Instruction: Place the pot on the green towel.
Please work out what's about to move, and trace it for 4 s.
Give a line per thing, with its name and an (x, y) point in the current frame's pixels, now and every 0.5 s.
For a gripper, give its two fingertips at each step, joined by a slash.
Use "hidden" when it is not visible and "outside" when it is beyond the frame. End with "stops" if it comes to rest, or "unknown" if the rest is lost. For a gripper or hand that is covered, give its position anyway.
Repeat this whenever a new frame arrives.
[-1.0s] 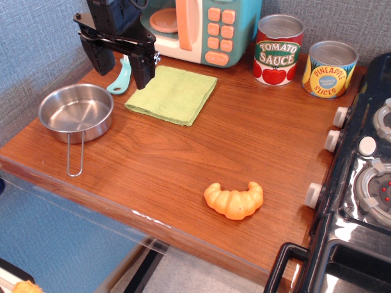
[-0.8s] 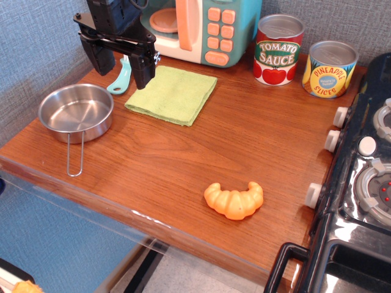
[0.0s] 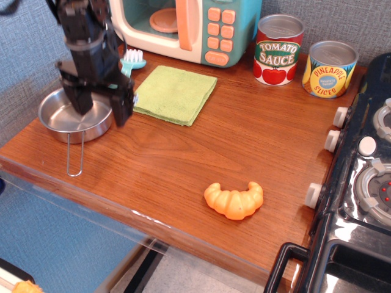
small steel pot with wire handle: (76, 114) (76, 115) (83, 114) (86, 104) (126, 72) (161, 77) (170, 81) (172, 85) (173, 89)
black robot gripper: (84, 114)/(122, 125) (93, 125)/(125, 138) (108, 131)/(118, 136) (112, 119)/(122, 124) (152, 91)/(161, 95) (181, 94)/(190, 99) (171, 88)/(188, 96) (151, 80)/(179, 91) (131, 71)/(170, 86)

